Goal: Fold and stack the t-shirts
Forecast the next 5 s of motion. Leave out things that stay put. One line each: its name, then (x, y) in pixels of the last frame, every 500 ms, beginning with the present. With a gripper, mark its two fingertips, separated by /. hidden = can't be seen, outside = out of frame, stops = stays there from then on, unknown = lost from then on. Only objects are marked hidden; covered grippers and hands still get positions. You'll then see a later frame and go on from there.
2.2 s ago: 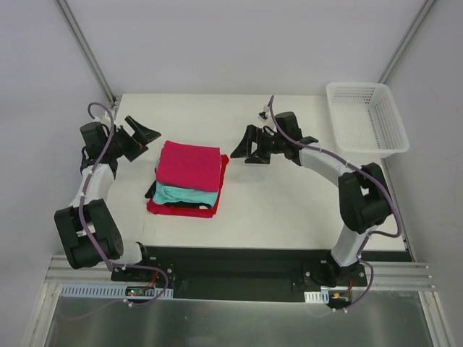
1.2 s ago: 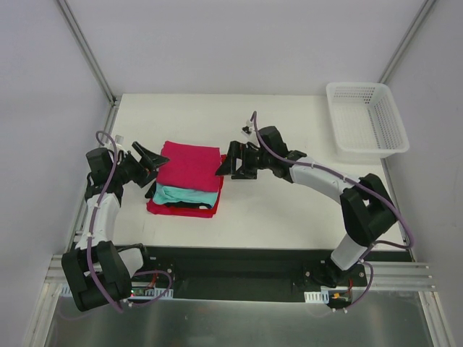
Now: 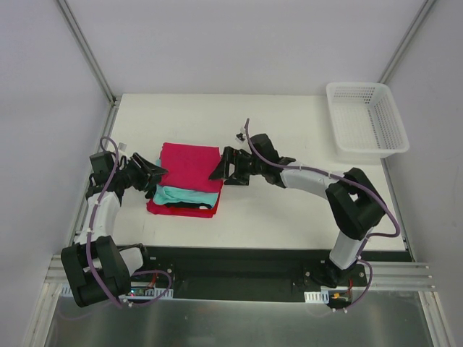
robot's left gripper: (163, 176)/(167, 170) (163, 177)/(166, 171) (163, 175)/(165, 172) (163, 170)/(163, 170) (161, 165)/(161, 165) (161, 164)/(161, 164) (161, 165)/(161, 164) (160, 167)/(160, 166) (158, 171)/(158, 171) (153, 187)/(164, 169) (145, 173)/(157, 154)
robot's right gripper: (209, 178)/(224, 182) (204, 180)/(217, 183) (207, 180)/(211, 181) (210, 184)/(210, 184) (215, 183)/(215, 183) (216, 181)/(216, 181) (216, 182)/(216, 182) (216, 184)/(216, 184) (218, 189)/(218, 189) (216, 195)/(220, 195) (225, 171)/(242, 173)

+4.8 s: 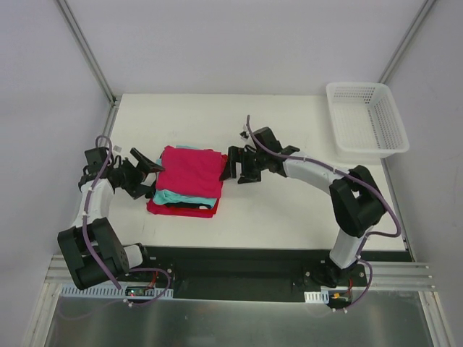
robot's left gripper: (152, 186)/(163, 167) (144, 146)/(153, 129) (182, 171)/(184, 151) (182, 186)/(183, 167) (176, 164)/(178, 145) (176, 148)/(176, 129) (181, 145)/(179, 132) (181, 142)/(180, 137) (183, 148)/(183, 144) (182, 140)/(182, 137) (169, 128)/(175, 112)
robot's right gripper: (220, 180)/(238, 182) (225, 157)/(242, 158) (223, 163)/(240, 164) (225, 164)/(242, 165) (222, 164)/(238, 165) (191, 163)/(199, 163) (187, 173)/(189, 175) (173, 196)/(174, 198) (178, 197)/(179, 199) (179, 197)/(180, 199) (176, 189)/(181, 190)

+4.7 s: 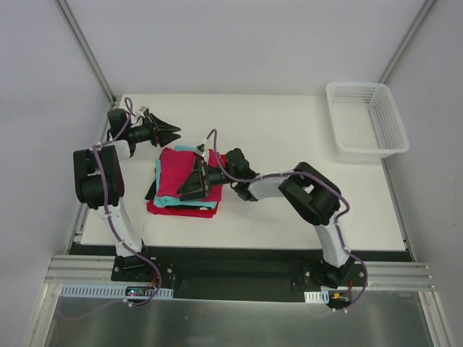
magenta folded t-shirt: (190, 175) (190, 175) (190, 175) (190, 175) (190, 175) (190, 173) (188, 163) (187, 155) (187, 153) (190, 155) (193, 157)
teal folded t-shirt: (187, 179) (187, 179) (187, 179) (187, 179) (187, 179) (186, 177) (185, 169) (185, 162) (186, 160) (187, 162) (189, 165)
black folded t-shirt: (183, 183) (183, 183) (183, 183) (183, 183) (183, 183) (183, 182) (183, 175) (183, 168) stops
red folded t-shirt: (187, 184) (187, 184) (187, 184) (187, 184) (187, 184) (187, 183) (186, 176) (186, 171) stops
robot's left gripper: (180, 133)/(180, 127) (151, 147)/(167, 132) (133, 178)/(155, 164) (95, 174)/(119, 156) (89, 181)/(110, 160) (90, 179)/(110, 158) (91, 179)/(111, 158) (104, 176)/(124, 155) (134, 164)/(152, 147) (175, 162)/(191, 149) (191, 174)/(207, 162)
robot's right gripper: (176, 192)/(180, 199) (189, 190)/(206, 189) (225, 208)/(249, 204) (203, 226)/(227, 217) (186, 237)/(209, 226) (184, 232)/(207, 223) (188, 207)/(210, 202) (189, 198)/(211, 193) (195, 192)/(218, 187) (219, 183)/(242, 178) (228, 182)/(252, 179)

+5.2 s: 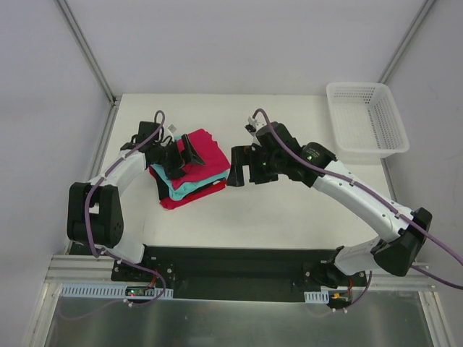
robot's left gripper: (189, 175)/(205, 164) (179, 156)/(196, 143) (199, 170)/(209, 154) (204, 164)/(210, 147) (209, 177)/(219, 165) (193, 199)/(213, 189) (163, 197)/(187, 187) (147, 202)/(169, 187) (148, 210)/(170, 194) (156, 211)/(179, 198) (170, 209)/(195, 203)
robot's right gripper: (228, 183)/(251, 179) (226, 185)/(249, 180) (232, 183)/(254, 179) (235, 183)/(257, 180) (244, 187)/(266, 184) (260, 186)/(282, 183) (257, 189)/(280, 186) (264, 184)/(287, 184) stops

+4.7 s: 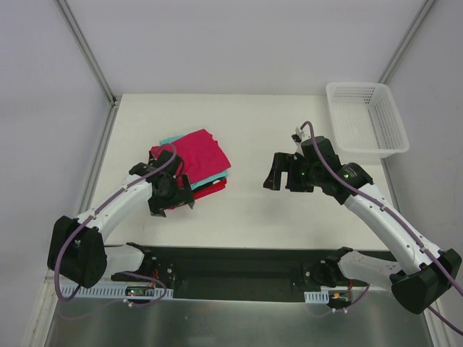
magenta folded t-shirt: (192, 157) (192, 157) (192, 157) (191, 156) (188, 153) (181, 141) (171, 126) (164, 120) stops
teal folded t-shirt: (188, 165) (188, 165) (188, 165) (188, 164) (186, 160) (179, 148) (168, 132) (159, 125) stops
black folded t-shirt: (185, 170) (185, 170) (185, 170) (185, 169) (183, 165) (176, 153) (167, 137) (156, 128) stops
red folded t-shirt: (188, 171) (188, 171) (188, 171) (188, 171) (186, 167) (179, 156) (170, 140) (161, 131) stops
robot's left gripper: (165, 214)/(190, 207) (163, 206)/(188, 198) (165, 210)/(189, 201) (173, 204)/(196, 195) (175, 197)/(196, 185) (170, 184)/(190, 174) (158, 173)/(176, 160) (139, 164)/(155, 149) (149, 159)/(167, 144) (197, 174)/(221, 169) (202, 193)/(226, 194)
robot's right gripper: (265, 185)/(287, 186) (266, 186)/(289, 187) (266, 190)/(289, 191) (266, 192)/(288, 193) (268, 193)/(290, 194) (270, 193)/(292, 194) (277, 189)/(299, 192) (278, 186)/(300, 188) (277, 187)/(298, 189) (282, 174)/(306, 175) (286, 195)/(310, 197)

